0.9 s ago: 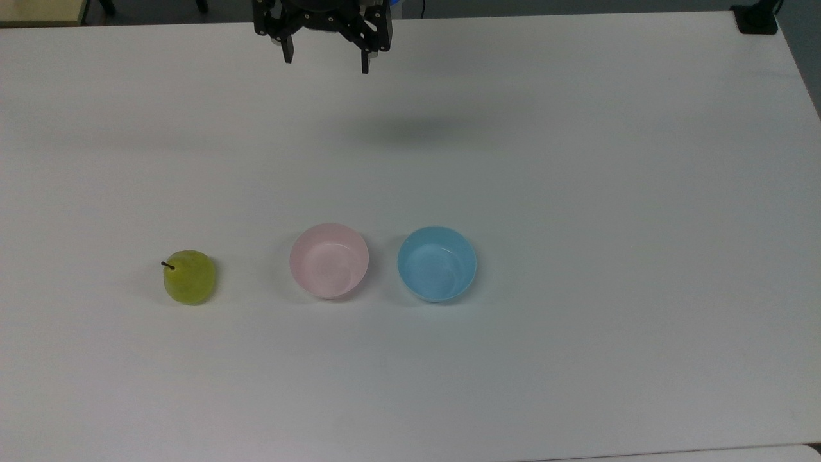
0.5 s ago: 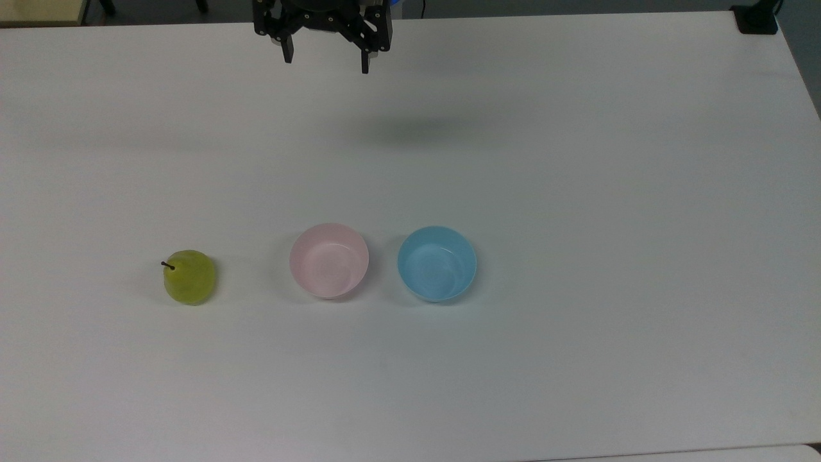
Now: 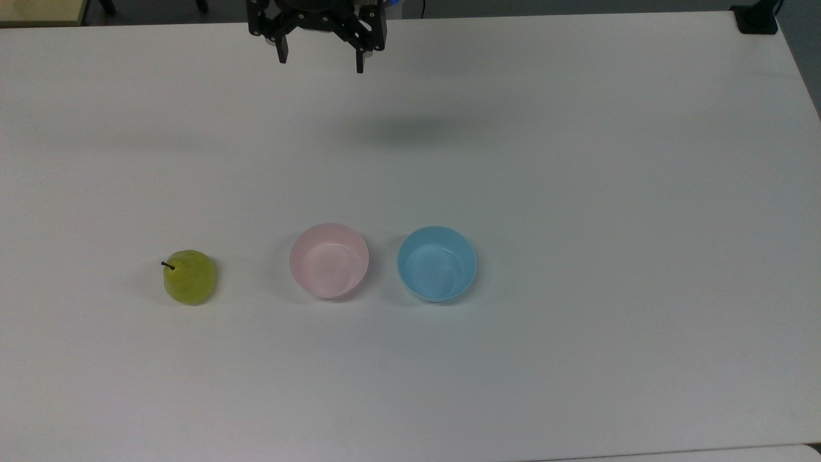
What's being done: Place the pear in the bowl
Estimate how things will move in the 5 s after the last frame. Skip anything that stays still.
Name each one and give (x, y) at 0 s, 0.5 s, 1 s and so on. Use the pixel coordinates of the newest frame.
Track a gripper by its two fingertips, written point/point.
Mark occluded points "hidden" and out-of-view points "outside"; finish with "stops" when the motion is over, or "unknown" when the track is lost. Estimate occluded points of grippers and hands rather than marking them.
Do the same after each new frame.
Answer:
green pear: (190, 277) (190, 277) (190, 277) (190, 277) (190, 277) (187, 279) (176, 281) (151, 258) (229, 210) (300, 211) (327, 232)
gripper: (285, 58)/(355, 67) (208, 100)/(279, 110) (152, 173)/(218, 188) (150, 241)/(211, 254) (154, 270)/(213, 283) (161, 286)/(201, 295) (156, 287)/(197, 296) (127, 263)/(171, 274) (192, 205)/(239, 217) (293, 215)/(337, 225) (307, 235)/(349, 244)

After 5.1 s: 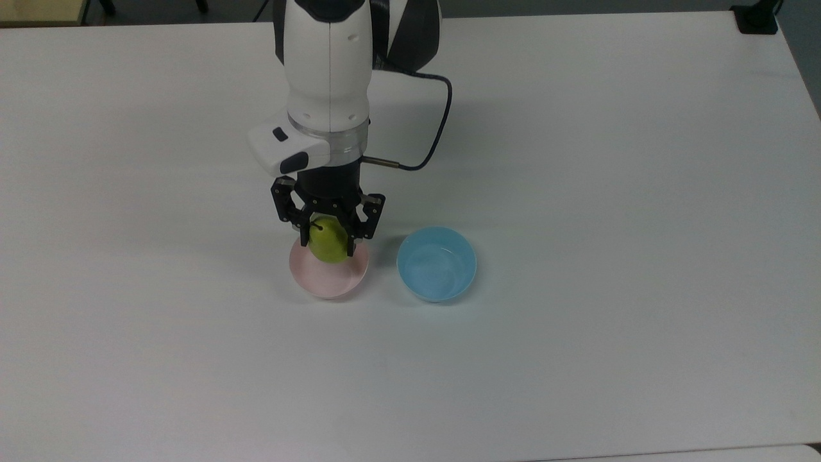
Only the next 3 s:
green pear: (328, 239) (328, 256) (329, 264) stops
gripper: (308, 243)/(349, 251) (308, 261)/(348, 269) (307, 269)/(345, 277) (293, 264)/(353, 275) (278, 187)/(343, 203) (276, 99)/(344, 114) (284, 50)/(353, 61)

